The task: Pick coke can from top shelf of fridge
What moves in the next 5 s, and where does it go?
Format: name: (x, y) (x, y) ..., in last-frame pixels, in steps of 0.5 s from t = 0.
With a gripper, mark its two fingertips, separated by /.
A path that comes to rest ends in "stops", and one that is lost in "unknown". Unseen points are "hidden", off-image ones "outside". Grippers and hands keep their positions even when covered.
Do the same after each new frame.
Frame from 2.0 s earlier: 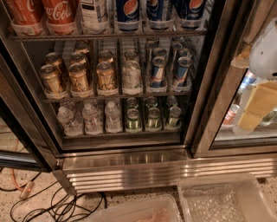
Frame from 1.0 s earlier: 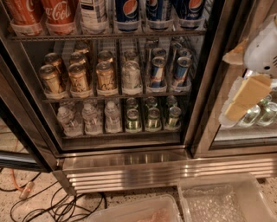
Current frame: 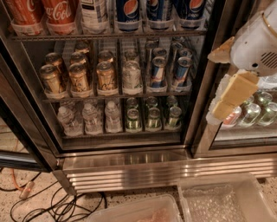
robot gripper: (209, 121)/(208, 57) (171, 118)/(179, 49) (111, 114)/(136, 38) (67, 105)/(106, 26) (61, 104)/(102, 24) (58, 99)/(103, 28) (59, 91)/(107, 30) (57, 84)/(106, 30) (41, 72)/(86, 23) (39, 69)/(85, 22) (35, 63)/(82, 20)

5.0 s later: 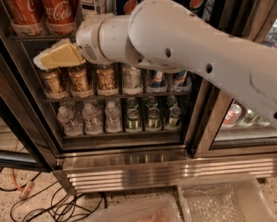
robot gripper: (35, 63)/(82, 20) (19, 53)/(72, 12) (5, 47)/(66, 7) (12, 41)/(66, 10) (19, 39)/(70, 13) (25, 34)/(70, 13) (29, 26)/(61, 12) (36, 25)/(68, 11) (39, 22)/(71, 9) (39, 18)/(71, 6) (40, 14)/(72, 3)

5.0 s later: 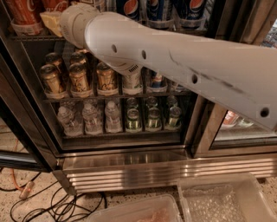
red Coca-Cola can: (59, 11) (59, 11) (59, 11) (59, 11) (59, 10) (59, 9) (58, 8) (56, 2) hidden hidden hidden
robot gripper: (40, 14)/(72, 3) (39, 11)/(71, 3) (39, 10)/(71, 3) (40, 9)/(73, 4) (40, 9)/(73, 4) (40, 8)/(73, 3) (39, 8)/(73, 3) (37, 2)/(71, 0) (36, 0)/(70, 0) (34, 0)/(68, 0) (25, 0)/(61, 0)

